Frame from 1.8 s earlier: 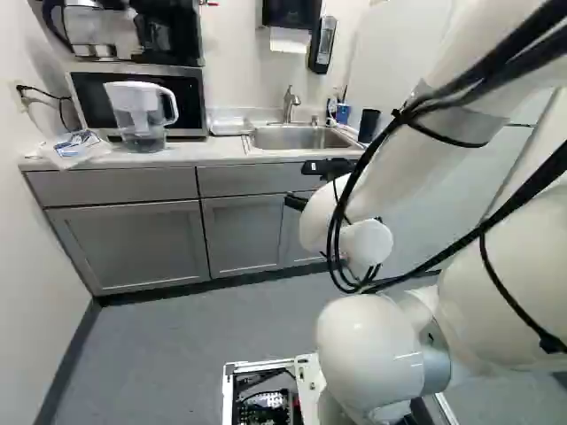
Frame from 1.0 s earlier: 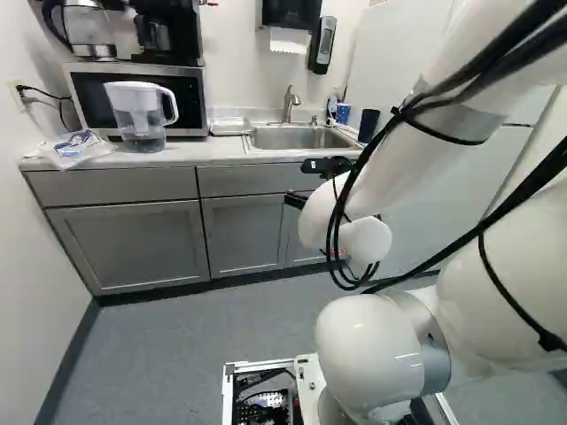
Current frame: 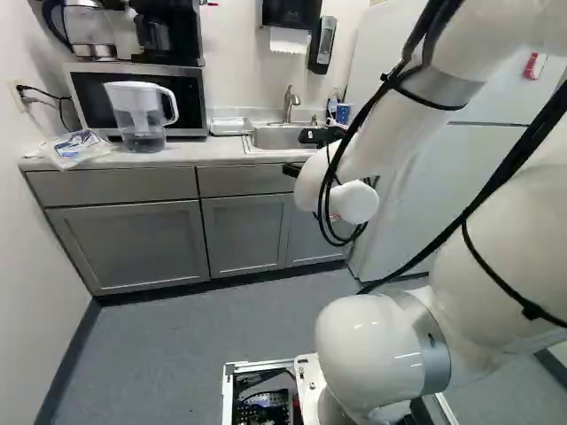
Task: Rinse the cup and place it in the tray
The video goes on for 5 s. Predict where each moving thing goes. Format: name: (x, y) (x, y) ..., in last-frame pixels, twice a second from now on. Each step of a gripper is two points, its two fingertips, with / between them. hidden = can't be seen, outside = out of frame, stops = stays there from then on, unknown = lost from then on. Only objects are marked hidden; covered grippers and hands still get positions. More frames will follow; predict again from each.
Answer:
black robot gripper: (284, 169)/(328, 166) (284, 157)/(329, 155) (284, 145)/(329, 143) (283, 135)/(329, 134) (283, 129)/(329, 128) (283, 124)/(329, 123) (283, 118)/(329, 117) (284, 110)/(329, 110) (284, 101)/(330, 101) (285, 92)/(331, 93) (285, 83)/(331, 84)

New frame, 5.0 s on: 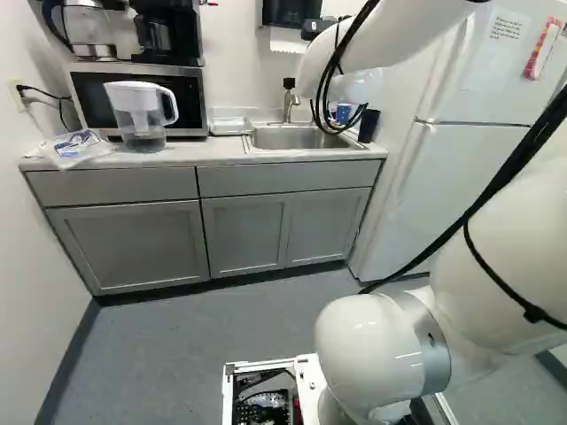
metal faucet handle: (289, 90) (289, 90) (289, 90) (289, 90) (289, 90) (288, 91) (287, 91) (286, 92) (283, 92) (277, 93) (273, 93)
black robot gripper: (285, 83)/(331, 84) (286, 75)/(333, 76) stops

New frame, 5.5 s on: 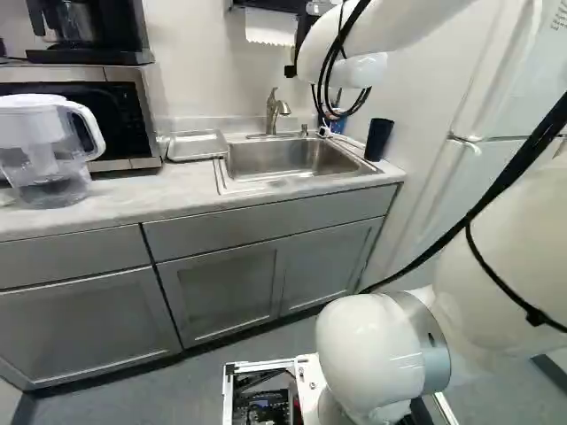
black robot gripper: (287, 71)/(334, 73) (287, 71)/(334, 73) (287, 71)/(333, 73) (286, 72)/(331, 73) (285, 76)/(327, 77) (283, 80)/(322, 82) (279, 86)/(316, 87) (275, 89)/(310, 91) (272, 88)/(305, 90) (269, 86)/(302, 88) (269, 84)/(302, 86)

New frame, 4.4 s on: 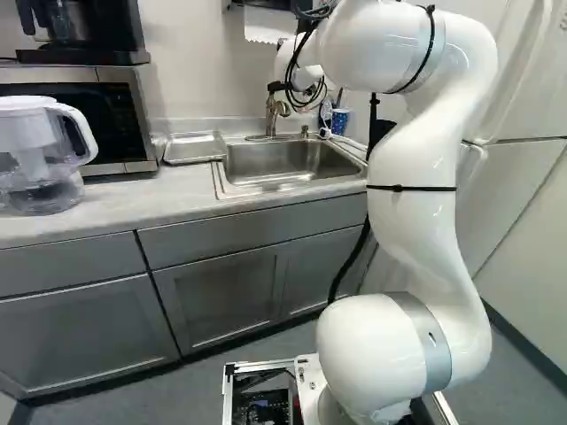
black robot gripper: (269, 87)/(302, 89) (269, 84)/(302, 86) (269, 81)/(302, 84) (271, 83)/(305, 86) (272, 89)/(309, 91) (274, 97)/(312, 99) (278, 105)/(318, 107) (284, 109)/(324, 111) (287, 109)/(327, 111) (292, 109)/(332, 112) (300, 111)/(340, 114)

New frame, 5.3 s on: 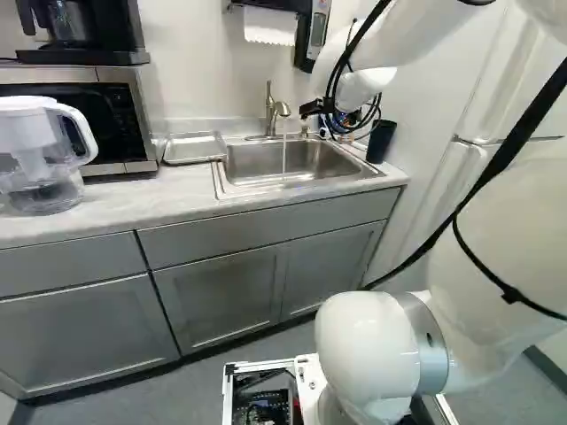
black robot gripper: (302, 112)/(342, 117) (311, 119)/(350, 126) (316, 123)/(353, 132) (321, 124)/(356, 135) (325, 122)/(358, 135) (335, 121)/(367, 134) (342, 121)/(374, 134) (342, 124)/(378, 133) (344, 127)/(381, 132) (350, 127)/(387, 132) (352, 127)/(388, 132)

